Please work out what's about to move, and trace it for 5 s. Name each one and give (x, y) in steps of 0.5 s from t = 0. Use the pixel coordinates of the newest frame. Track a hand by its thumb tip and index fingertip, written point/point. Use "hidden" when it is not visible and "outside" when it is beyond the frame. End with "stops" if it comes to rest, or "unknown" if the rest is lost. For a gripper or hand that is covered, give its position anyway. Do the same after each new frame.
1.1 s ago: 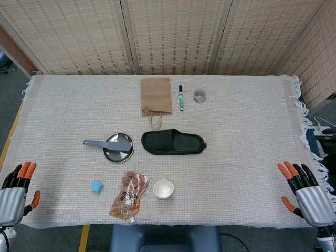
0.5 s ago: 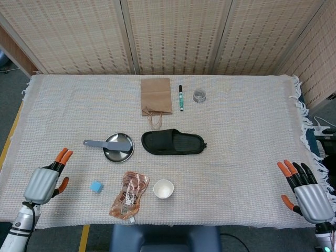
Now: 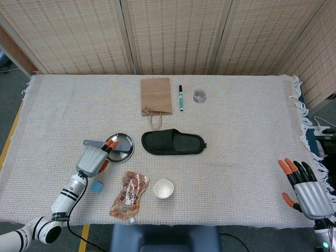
grey shoe brush: (107, 145) (107, 145) (107, 145) (105, 144) (102, 142) (105, 140) (115, 137) (132, 137) (141, 136) stops
left robot hand: (108, 161)/(118, 142) (120, 154)/(130, 135) (122, 153)/(128, 141) (121, 152)/(126, 140) (119, 150)/(125, 138) (122, 148)/(129, 136) (131, 144)/(138, 131) (148, 145)/(155, 133) (156, 145)/(164, 132) (152, 144)/(159, 131) (155, 145)/(163, 133)
right robot hand: (283, 193)/(279, 161) (286, 191)/(282, 159) (287, 191)/(284, 159) (285, 193)/(281, 160) (269, 187)/(262, 156) (223, 164)/(208, 144) (206, 159)/(191, 143) stops

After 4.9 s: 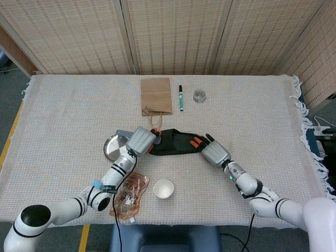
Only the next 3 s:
grey shoe brush: (139, 137) (146, 135) (134, 132) (119, 135) (107, 140) stops
left robot hand: (153, 145)/(161, 133) (162, 145)/(170, 135) (150, 142)/(156, 130) (134, 145)/(141, 132) (128, 150)/(132, 139) (128, 148)/(135, 130) (128, 150)/(136, 132)
right robot hand: (205, 157)/(191, 141) (207, 157)/(192, 141) (207, 157)/(192, 141) (208, 157)/(193, 142) (206, 159)/(191, 143) (208, 159)/(192, 143) (219, 160)/(203, 139)

